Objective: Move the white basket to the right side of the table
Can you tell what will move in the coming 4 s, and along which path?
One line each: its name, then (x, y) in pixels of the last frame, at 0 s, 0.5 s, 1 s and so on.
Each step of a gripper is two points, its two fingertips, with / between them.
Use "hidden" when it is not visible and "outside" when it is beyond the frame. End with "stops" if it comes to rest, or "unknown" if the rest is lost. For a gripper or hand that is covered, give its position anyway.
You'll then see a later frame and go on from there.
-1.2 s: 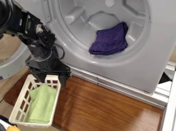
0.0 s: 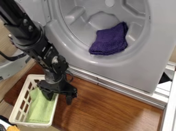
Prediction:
white plastic basket: (36, 101) (37, 100) (47, 101) (63, 102) (88, 105) (114, 109) (120, 110) (121, 110) (122, 110)
green folded cloth: (42, 104) (42, 105) (52, 105) (66, 106) (92, 110) (117, 114) (123, 115) (125, 115) (127, 115)
black robot gripper: (49, 100)/(69, 104) (55, 102)/(64, 104) (64, 101)/(71, 103) (77, 101)/(84, 103) (104, 108)/(111, 111) (131, 116)/(138, 118) (133, 111)/(145, 117) (129, 104)/(146, 114) (125, 97)/(148, 110)

